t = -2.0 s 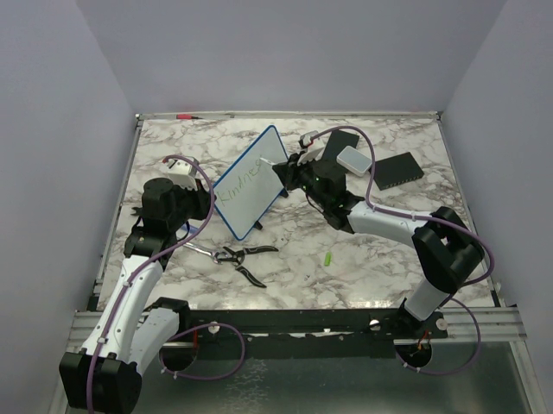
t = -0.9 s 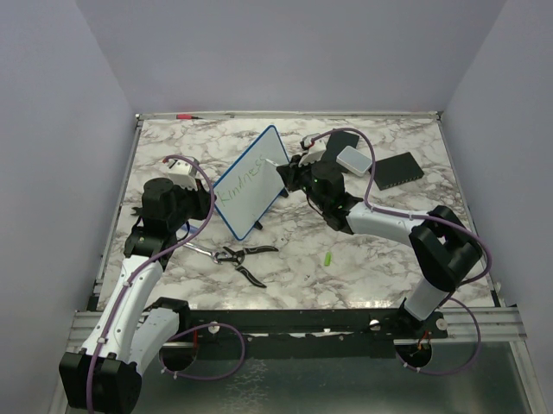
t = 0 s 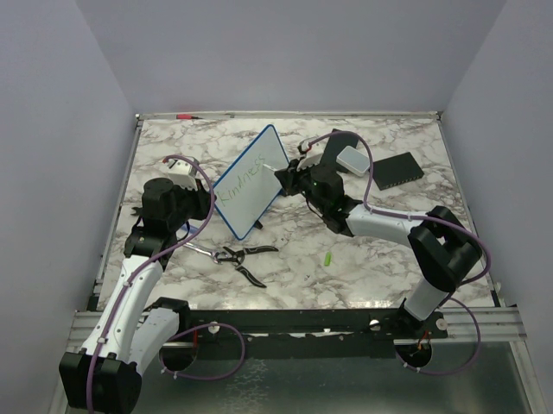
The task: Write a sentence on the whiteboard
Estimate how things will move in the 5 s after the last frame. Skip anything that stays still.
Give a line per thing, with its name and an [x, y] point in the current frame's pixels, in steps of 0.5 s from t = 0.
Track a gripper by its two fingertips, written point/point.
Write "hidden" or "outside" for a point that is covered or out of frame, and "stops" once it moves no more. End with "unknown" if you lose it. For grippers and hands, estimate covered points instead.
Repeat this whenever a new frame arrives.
white marker pen: [276, 171] [279, 172] [283, 183] [261, 205] [254, 209] [251, 210] [248, 211] [246, 213] stops
robot's right gripper: [276, 172]/[278, 172] [281, 172]/[283, 172] [285, 184]/[287, 183] [264, 206]/[266, 205] [256, 209]/[257, 208] [251, 212]/[252, 211] [249, 212]/[250, 211] [247, 214]/[248, 213] [248, 214]/[249, 213] stops

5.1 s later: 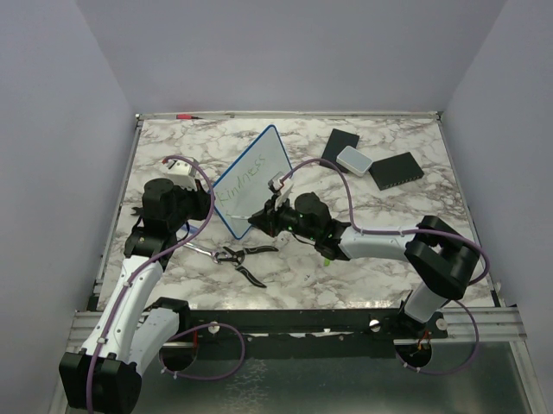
white marker pen: [247, 217] [248, 216] [249, 214] [250, 213] [248, 213] [248, 211] [250, 208] [249, 206] [249, 209] [249, 212] [250, 215]
robot's right gripper: [250, 218]/[251, 217] [249, 221]/[250, 220] [255, 216]/[256, 215] [252, 213]/[253, 212] [250, 214]/[251, 213] [250, 210]/[251, 209] [252, 207]/[254, 206] [251, 208]/[252, 206] [248, 207]/[250, 206] [250, 212]/[252, 211] [253, 219]/[255, 218]

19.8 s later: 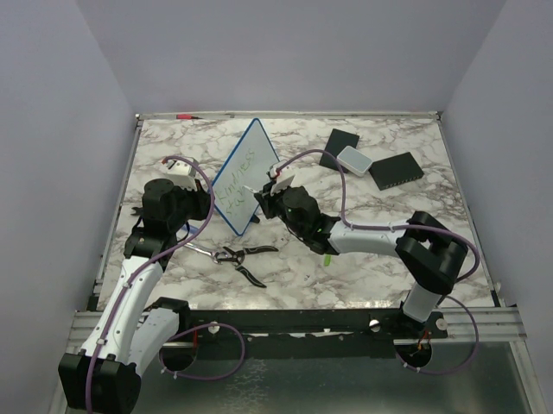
white marker pen: [256, 192] [257, 190] [256, 189] [255, 188] [255, 191] [257, 195] [259, 199] [259, 198] [259, 197] [270, 191] [285, 184]
robot's right gripper: [256, 194]/[257, 193] [258, 191]/[259, 190] [257, 190]/[259, 189] [255, 189]/[257, 188] [256, 193]/[258, 192] [258, 199]/[260, 198] [259, 200]/[261, 199] [260, 200]/[262, 199] [260, 198]/[261, 197] [271, 190]/[272, 189] [288, 181]/[290, 180]

